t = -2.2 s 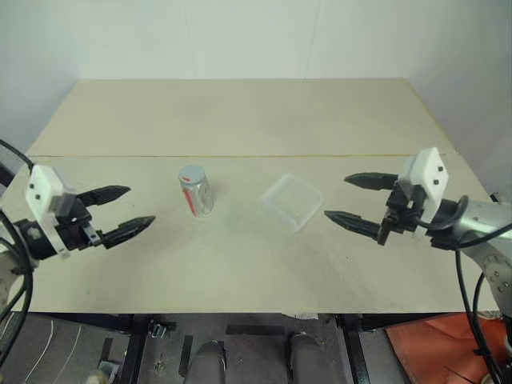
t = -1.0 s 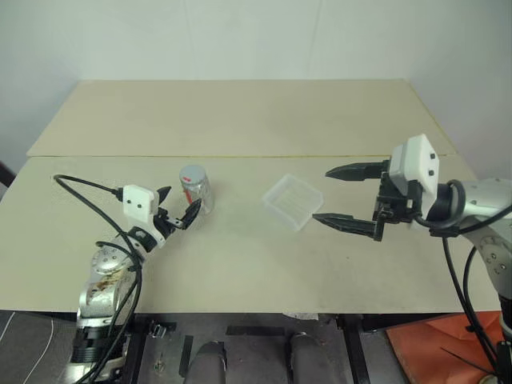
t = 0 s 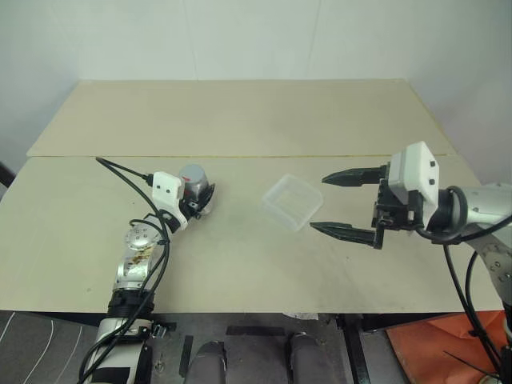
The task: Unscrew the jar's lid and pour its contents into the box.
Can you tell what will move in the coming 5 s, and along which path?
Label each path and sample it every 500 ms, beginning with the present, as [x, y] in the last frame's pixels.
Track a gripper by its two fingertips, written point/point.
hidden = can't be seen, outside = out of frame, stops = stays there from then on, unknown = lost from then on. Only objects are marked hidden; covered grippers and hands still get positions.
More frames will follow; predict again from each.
silver jar with red stripe: [197, 192] [209, 183] [225, 176] [241, 178] [240, 185] [235, 197] [229, 189] [227, 183] [223, 183] [215, 183] [223, 182]
grey lid with red mark: [192, 174] [203, 161] [220, 151] [238, 154] [238, 161] [234, 175] [226, 165] [224, 159] [219, 159] [210, 159] [219, 157]
left gripper: [214, 184]/[187, 176] [229, 182]/[216, 168] [248, 182]/[243, 163] [263, 187]/[258, 167] [262, 197]/[257, 175] [257, 215]/[257, 190] [252, 201]/[253, 178] [250, 192]/[246, 172] [246, 192]/[242, 171] [238, 192]/[236, 171] [246, 192]/[244, 170]
right gripper: [310, 224]/[322, 181] [280, 200]/[294, 156] [245, 177]/[262, 135] [217, 166]/[237, 132] [222, 172]/[231, 143] [233, 198]/[226, 158] [232, 187]/[236, 145] [215, 168]/[233, 132] [213, 167]/[234, 133] [235, 166]/[255, 132] [221, 169]/[239, 131]

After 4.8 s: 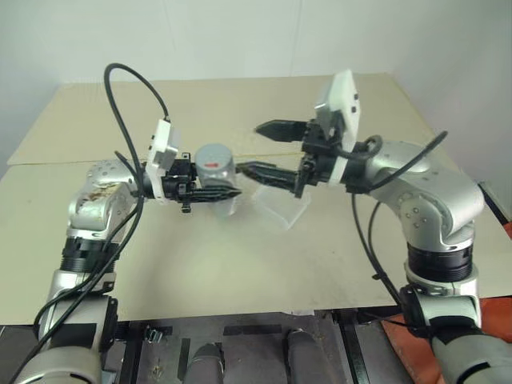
silver jar with red stripe: [218, 182] [230, 181] [215, 187] [203, 192] [229, 187] [234, 185] [231, 184] [223, 182] [218, 186] [226, 188] [229, 187]
grey lid with red mark: [214, 158] [227, 157] [211, 163] [198, 169] [226, 164] [231, 162] [229, 161] [220, 159] [214, 163] [222, 166] [226, 165]
left gripper: [242, 192]/[240, 170] [253, 191]/[250, 170] [239, 198]/[238, 176] [228, 205]/[229, 182] [252, 197]/[248, 176] [256, 195]/[252, 175] [253, 195]/[250, 174] [246, 194]/[243, 173] [240, 198]/[238, 176] [247, 199]/[244, 178] [251, 199]/[251, 178]
right gripper: [238, 168]/[255, 130] [196, 170]/[215, 134] [216, 162]/[235, 127] [234, 154]/[254, 122] [220, 156]/[240, 121] [201, 168]/[220, 132] [201, 172]/[221, 136] [211, 174]/[230, 137] [231, 167]/[251, 133] [231, 180]/[246, 140] [208, 182]/[224, 142]

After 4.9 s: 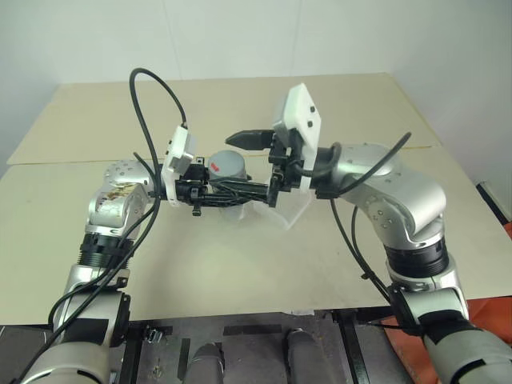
silver jar with red stripe: [229, 187] [229, 187] [226, 191] [214, 182] [214, 163] [229, 158] [270, 132] [290, 152] [277, 121] [224, 141] [257, 147]
grey lid with red mark: [226, 165] [226, 165] [241, 147] [302, 150] [340, 203] [339, 217] [354, 221] [354, 221] [351, 219] stops
left gripper: [251, 199]/[251, 178] [251, 199]/[251, 178] [248, 204]/[248, 182] [238, 192]/[234, 171] [237, 166]/[221, 151] [248, 159]/[230, 146] [288, 120]/[278, 134] [310, 151]/[297, 158] [296, 109]/[282, 121] [237, 142]/[213, 135] [273, 147]/[254, 146]
right gripper: [208, 182]/[225, 142] [206, 182]/[222, 146] [222, 159]/[236, 131] [283, 156]/[297, 139] [323, 202]/[340, 194] [338, 209]/[367, 201] [314, 197]/[338, 176] [316, 204]/[338, 181] [315, 209]/[338, 184] [316, 195]/[343, 172] [318, 193]/[345, 168]

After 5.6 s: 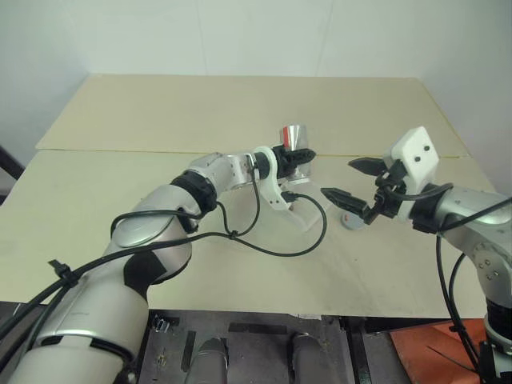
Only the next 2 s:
silver jar with red stripe: [296, 154] [274, 132] [232, 134] [223, 166] [223, 179]
grey lid with red mark: [354, 220] [352, 219] [347, 218] [344, 217] [343, 217]
left gripper: [316, 154]/[302, 160] [291, 121]/[273, 130] [246, 130]/[223, 128] [237, 163]/[214, 155] [238, 188]/[211, 174]
right gripper: [321, 190]/[348, 163] [324, 190]/[352, 164] [321, 187]/[348, 161] [315, 191]/[340, 164] [311, 200]/[334, 172]

